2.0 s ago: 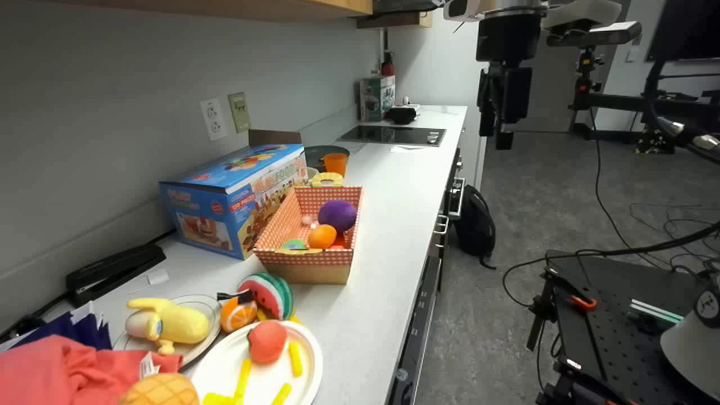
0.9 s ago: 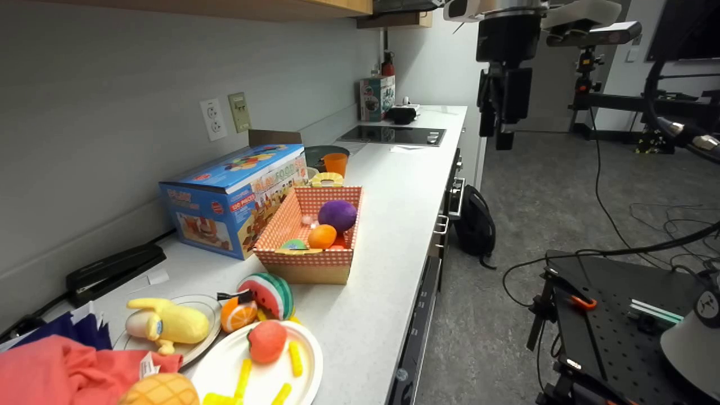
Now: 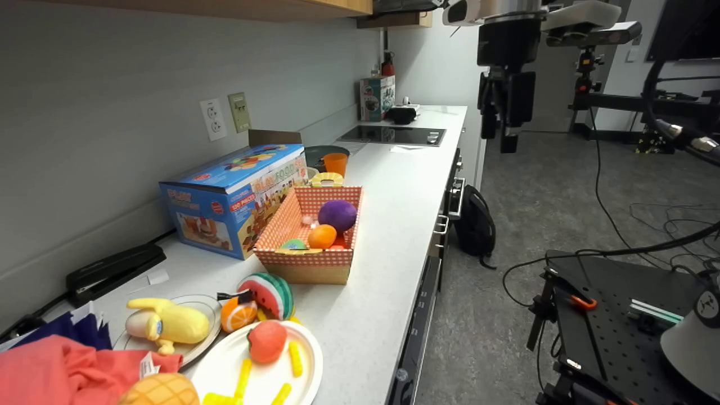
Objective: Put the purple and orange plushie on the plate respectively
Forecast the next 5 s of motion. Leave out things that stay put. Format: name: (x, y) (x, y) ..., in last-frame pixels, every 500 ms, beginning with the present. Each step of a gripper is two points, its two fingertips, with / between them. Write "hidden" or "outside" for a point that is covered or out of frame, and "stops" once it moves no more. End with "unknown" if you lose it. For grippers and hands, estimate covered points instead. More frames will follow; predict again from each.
gripper: (488, 137)/(506, 151) (479, 129)/(496, 146) (478, 129)/(494, 146) (478, 129)/(494, 146) (470, 124)/(485, 142) (468, 123)/(482, 142) (468, 123)/(482, 141) (469, 127)/(475, 142) (470, 127)/(474, 142) (461, 123)/(465, 138) (408, 124)/(402, 139)

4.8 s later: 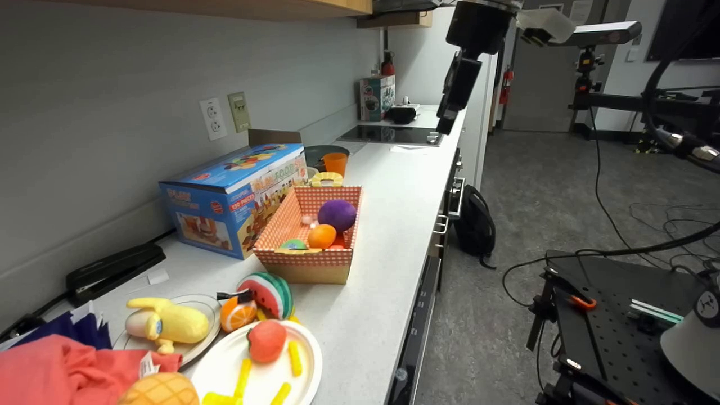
purple eggplant plushie: (338, 216) (338, 216) (339, 214) (340, 213) (331, 201) (290, 195) (268, 256) (260, 317) (267, 366) (253, 399) hidden
gripper: (441, 117)/(442, 132) (369, 150)/(357, 166) (336, 193)/(321, 212) (342, 210)/(332, 224) (331, 202)/(326, 210) (288, 196)/(284, 203) (252, 260)/(249, 273) (253, 305)/(251, 326) (254, 278)/(252, 323) (277, 219)/(279, 254) (313, 172)/(312, 196)

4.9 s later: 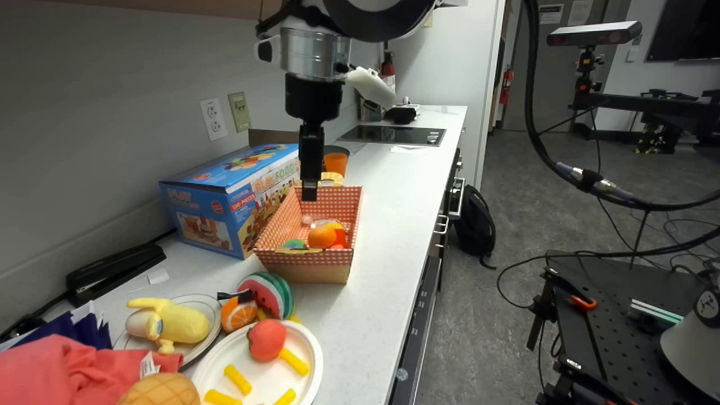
orange fruit plushie: (322, 237) (322, 237) (322, 237) (316, 235) (299, 202) (280, 190) (269, 247) (269, 309) (272, 345) (283, 373) (283, 373)
gripper: (309, 173)/(309, 199) (332, 191)/(330, 213) (330, 222)/(328, 245) (319, 237)/(317, 251) (311, 219)/(311, 219) (283, 207)/(283, 207) (276, 282)/(276, 282) (279, 326)/(279, 339) (264, 299)/(263, 337) (251, 261)/(247, 302) (249, 244)/(244, 283)

